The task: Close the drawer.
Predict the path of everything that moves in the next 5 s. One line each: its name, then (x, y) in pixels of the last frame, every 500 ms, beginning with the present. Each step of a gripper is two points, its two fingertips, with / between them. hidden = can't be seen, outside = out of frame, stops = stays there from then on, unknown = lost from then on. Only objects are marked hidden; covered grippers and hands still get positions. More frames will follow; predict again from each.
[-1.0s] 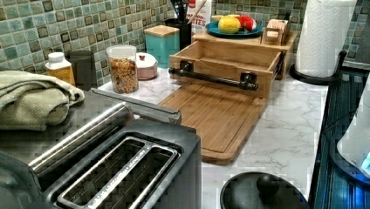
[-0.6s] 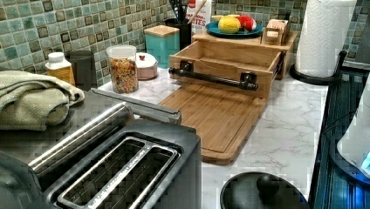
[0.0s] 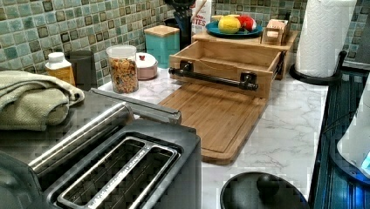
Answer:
wooden drawer with black handle: (228, 66) (228, 66) (228, 66) (228, 66) (228, 66) (228, 66) (232, 63) (239, 56) (244, 51) stops
black robot gripper: (184, 36)/(188, 36) (188, 61)/(192, 60) (192, 80)/(195, 80) (197, 90)/(201, 89) (192, 93)/(196, 92) (195, 89)/(199, 88) (201, 80)/(205, 80) (212, 70)/(216, 69) (220, 62)/(224, 62) stops

